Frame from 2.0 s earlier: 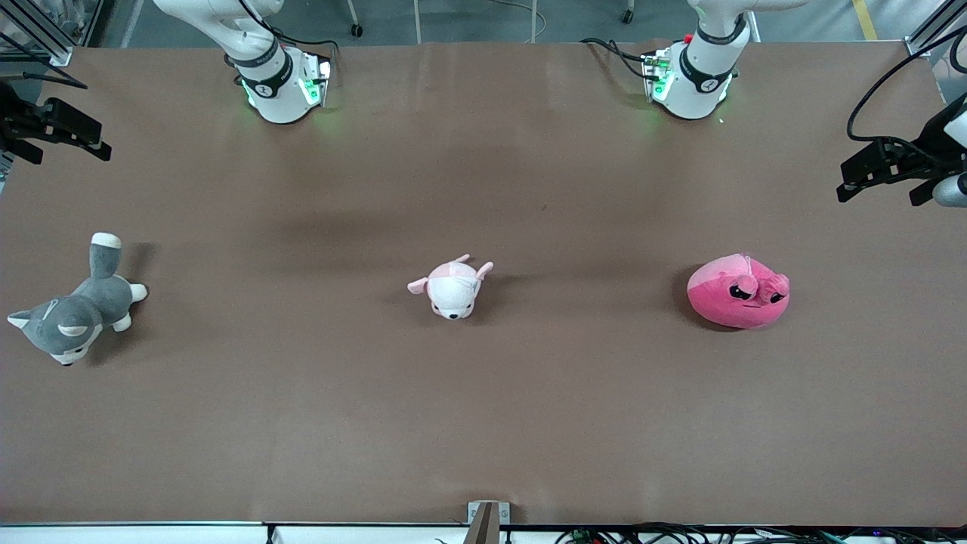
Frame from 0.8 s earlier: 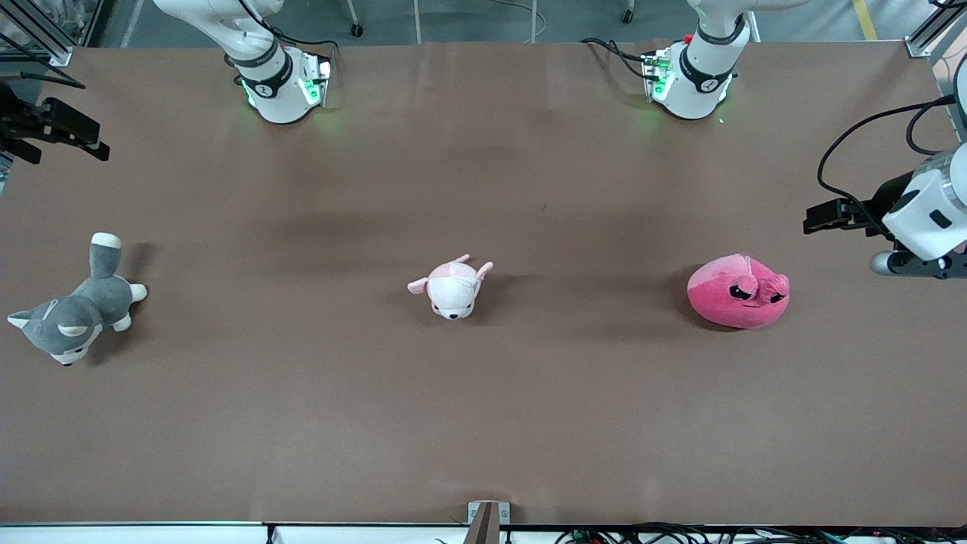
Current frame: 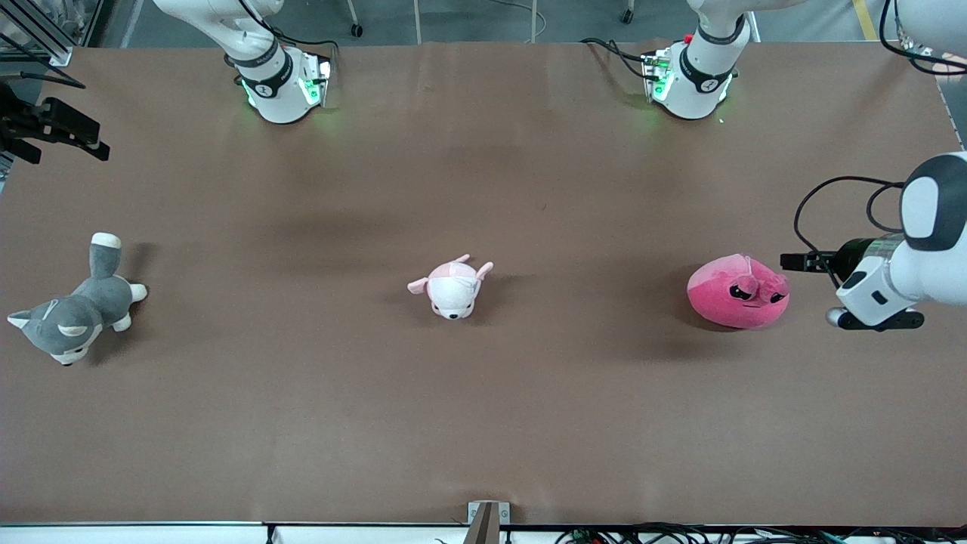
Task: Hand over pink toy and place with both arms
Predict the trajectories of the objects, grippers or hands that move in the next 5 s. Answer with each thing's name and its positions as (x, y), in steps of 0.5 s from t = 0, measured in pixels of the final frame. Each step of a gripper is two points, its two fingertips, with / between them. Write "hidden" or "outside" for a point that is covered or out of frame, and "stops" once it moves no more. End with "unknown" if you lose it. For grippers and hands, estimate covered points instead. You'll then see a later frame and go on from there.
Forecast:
bright pink round plush toy: (737, 292) (737, 292) (737, 292) (737, 292) (734, 281) (692, 262) (590, 214) (462, 188) (433, 190) (418, 194) (416, 196)
robot's left gripper: (785, 260)/(829, 259) (771, 281)/(813, 279) (765, 289)/(801, 288) (771, 290)/(783, 289) (777, 287)/(782, 287) (717, 238)/(723, 237) (605, 175)/(611, 174) (466, 150)/(472, 149) (418, 162)/(423, 161) (409, 159)/(414, 158) (409, 160)/(414, 159)
robot's right gripper: (41, 157)/(105, 154) (41, 157)/(105, 154) (41, 157)/(105, 154) (41, 157)/(105, 154) (41, 157)/(105, 155) (26, 163)/(89, 162) (60, 221)/(117, 222) (79, 228)/(129, 238) (162, 213)/(202, 243) (255, 191)/(287, 231) (325, 177)/(353, 219)

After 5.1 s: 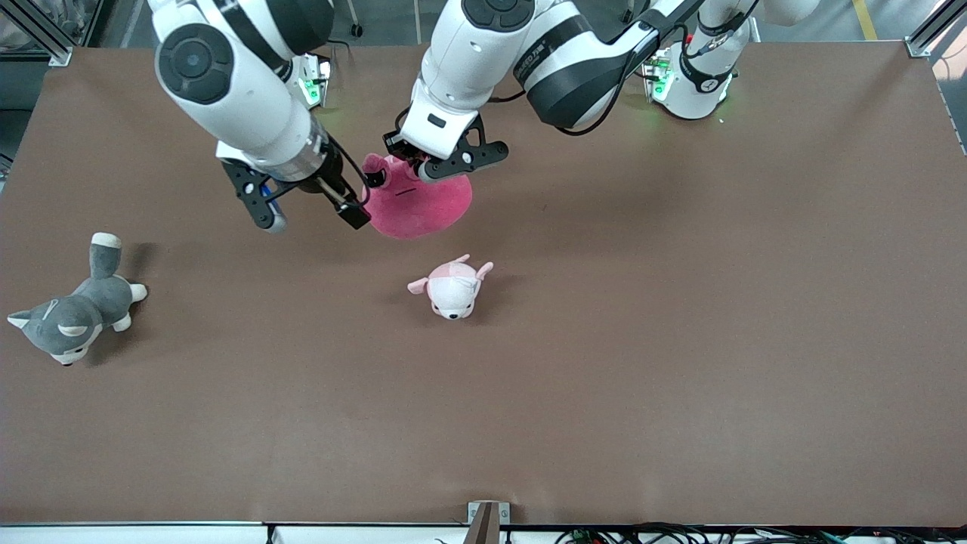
bright pink round plush toy: (416, 196) (415, 196) (414, 196) (415, 195) (413, 195) (377, 203) (300, 225) (241, 249) (234, 263) (245, 273) (257, 283)
robot's left gripper: (409, 160)/(414, 159) (409, 160)/(414, 159) (409, 160)/(414, 159) (409, 160)/(414, 159) (409, 160)/(414, 159) (403, 162)/(415, 158) (392, 154)/(442, 144) (497, 120)/(556, 111) (628, 109)/(693, 110) (719, 149)/(783, 155) (748, 198)/(811, 200)
robot's right gripper: (337, 176)/(365, 218) (358, 172)/(384, 211) (362, 155)/(388, 190) (370, 157)/(390, 181) (376, 168)/(381, 174) (359, 172)/(364, 178) (285, 191)/(290, 197) (191, 226)/(196, 230) (211, 246)/(215, 249) (228, 258)/(235, 263) (199, 260)/(231, 277)

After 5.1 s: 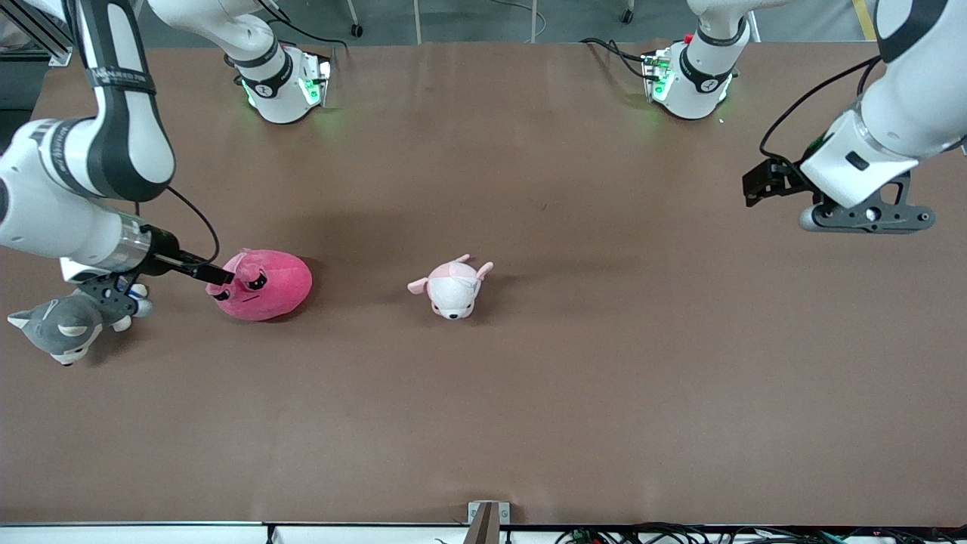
robot's left gripper: (751, 201)/(812, 203) (790, 209)/(852, 214) (828, 210)/(893, 217) (843, 208)/(910, 213) (849, 203)/(917, 208) (857, 204)/(925, 207) (852, 205)/(920, 208) (851, 205)/(920, 208) (852, 204)/(921, 207) (855, 191)/(925, 193) (864, 185)/(934, 186)
robot's right gripper: (192, 261)/(228, 278) (130, 270)/(179, 276) (60, 261)/(117, 263) (50, 248)/(108, 250) (28, 238)/(85, 243) (48, 219)/(104, 225) (50, 201)/(109, 205) (51, 184)/(112, 187) (49, 171)/(110, 174) (38, 146)/(100, 149) (40, 146)/(103, 149)

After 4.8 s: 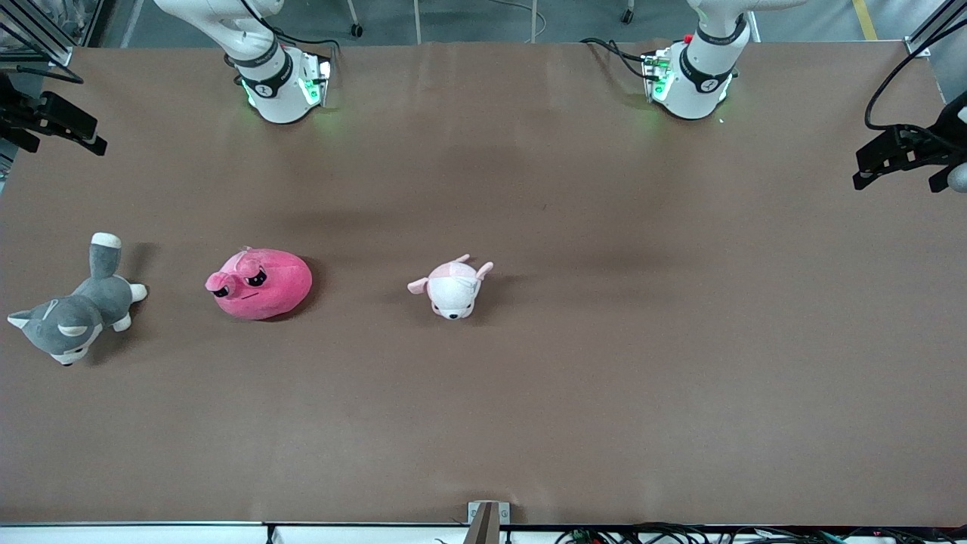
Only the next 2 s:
robot's right gripper: (39, 146)/(102, 149) (44, 147)/(108, 148) (45, 147)/(108, 147) (57, 142)/(121, 141) (56, 142)/(120, 141)

